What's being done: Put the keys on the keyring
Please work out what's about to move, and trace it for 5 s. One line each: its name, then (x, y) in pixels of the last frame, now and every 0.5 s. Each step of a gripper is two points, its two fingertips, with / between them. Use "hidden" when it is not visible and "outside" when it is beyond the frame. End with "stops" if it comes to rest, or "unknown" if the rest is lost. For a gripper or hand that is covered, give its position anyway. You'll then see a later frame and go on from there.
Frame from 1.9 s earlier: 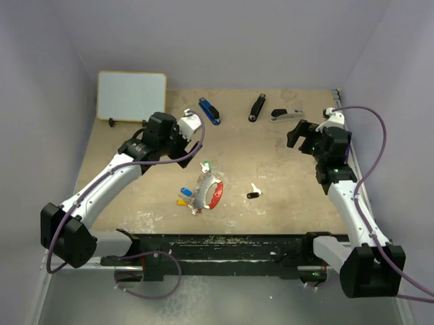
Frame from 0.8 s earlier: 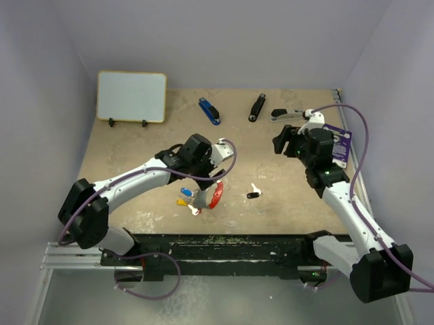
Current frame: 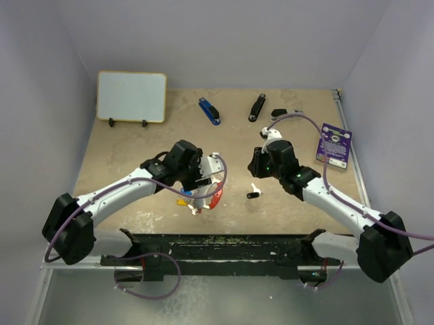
robot's left gripper: (192, 163)/(197, 182) (193, 172)/(195, 185) (195, 172)/(196, 185) (199, 174)/(199, 187) (200, 176)/(200, 183) (200, 181)/(200, 184) (199, 182)/(199, 183) (187, 165)/(188, 170) (158, 143)/(170, 164) (158, 150)/(170, 170) (158, 152)/(170, 172)
robot's right gripper: (248, 167)/(252, 166) (232, 172)/(233, 171) (232, 168)/(233, 167) (239, 163)/(239, 163) (245, 165)/(245, 165) (245, 166)/(245, 166) (237, 171)/(237, 171) (218, 176)/(221, 174) (200, 167)/(200, 166) (199, 174)/(199, 174) (201, 175)/(201, 174)

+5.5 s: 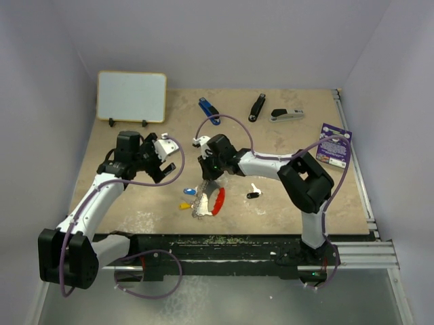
robot's left gripper: (159, 151)/(170, 171) (159, 153)/(171, 173) (160, 153)/(171, 172) (160, 154)/(171, 174) (160, 155)/(172, 174) (162, 155)/(173, 174) (163, 156)/(174, 175) (163, 155)/(174, 175) (163, 155)/(174, 174) (165, 156)/(175, 175) (182, 158)/(189, 176)
robot's right gripper: (204, 177)/(205, 177) (207, 181)/(207, 180) (206, 175)/(207, 174) (205, 179)/(207, 178) (208, 179)/(208, 179) (208, 176)/(208, 176) (212, 182)/(213, 182) (206, 178)/(209, 176) (209, 182)/(211, 180) (211, 180)/(211, 180) (211, 172)/(211, 172)

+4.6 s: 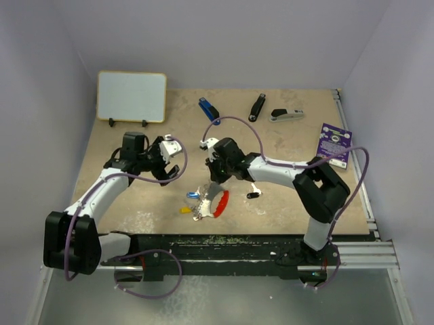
robot's left gripper: (169, 157)/(178, 176) (182, 157)/(190, 174) (181, 155)/(190, 173) (180, 156)/(189, 173) (180, 156)/(189, 173) (179, 155)/(189, 172) (183, 157)/(191, 174) (206, 164)/(210, 180) (208, 165)/(211, 178) (210, 167)/(210, 181) (212, 169)/(211, 181)

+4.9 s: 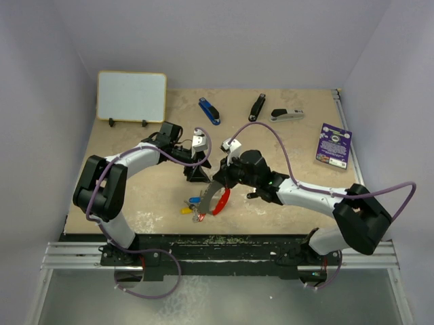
large keyring with red grip and tagged keys: (212, 199) (212, 199) (213, 200) (213, 201) (214, 201) (214, 201) (213, 202) (212, 202) (211, 196) (210, 178) (207, 165)
robot's left gripper: (212, 168)/(211, 181) (213, 171)/(212, 181) (214, 174)/(213, 180) (213, 178)/(212, 182) (214, 178)/(213, 183) (214, 179)/(213, 185) (214, 182)/(213, 186) (214, 184)/(214, 184) (212, 183)/(212, 183) (209, 174)/(209, 174) (204, 153)/(204, 153)
robot's right gripper: (213, 177)/(213, 177) (213, 178)/(213, 178) (213, 179)/(213, 179) (214, 179)/(214, 179) (213, 181)/(213, 181) (212, 181)/(212, 181) (212, 181)/(212, 181) (213, 181)/(213, 181) (221, 174)/(223, 173) (227, 167)/(227, 167) (226, 158)/(247, 149)

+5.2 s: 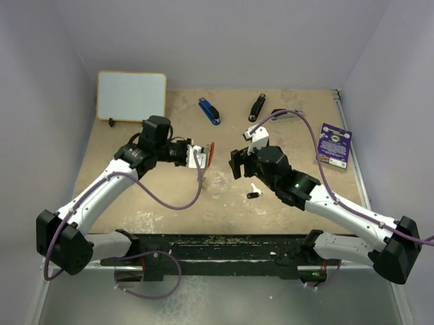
large keyring with red grip and tagged keys: (206, 161) (208, 173) (208, 175) (207, 174) (207, 175) (209, 186) (214, 188) (220, 194) stops
robot's left gripper: (205, 154)/(205, 154) (208, 163)/(208, 163) (206, 164)/(206, 164) (206, 164)/(206, 164) (207, 167)/(207, 167) (208, 176)/(208, 176) (219, 183)/(218, 184) (219, 176)/(218, 179) (214, 162)/(213, 172) (213, 164)/(212, 175) (213, 164)/(212, 176)
robot's right gripper: (230, 161)/(249, 152) (231, 162)/(241, 157) (230, 163)/(237, 160) (226, 162)/(229, 161) (220, 163)/(227, 161) (221, 165)/(226, 163) (222, 170)/(228, 168) (234, 175)/(241, 174) (240, 190)/(245, 190) stops

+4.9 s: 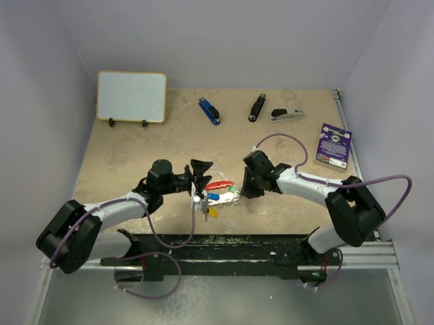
large keyring with red grip and tagged keys: (221, 194) (221, 195) (226, 191) (231, 187) (230, 186) (228, 186) (226, 187) (224, 186) stops
robot's left gripper: (213, 164)/(212, 176) (213, 164)/(212, 177) (213, 164)/(212, 177) (214, 165)/(213, 179) (220, 159)/(219, 176) (226, 164)/(223, 182) (226, 167)/(224, 184) (229, 169)/(226, 182) (228, 172)/(226, 179) (227, 172)/(227, 177) (228, 172)/(227, 176)
robot's right gripper: (241, 193)/(245, 194) (242, 193)/(243, 193) (247, 181)/(247, 181) (247, 172)/(247, 172) (235, 170)/(235, 170) (230, 172)/(230, 172) (229, 174)/(229, 174) stops

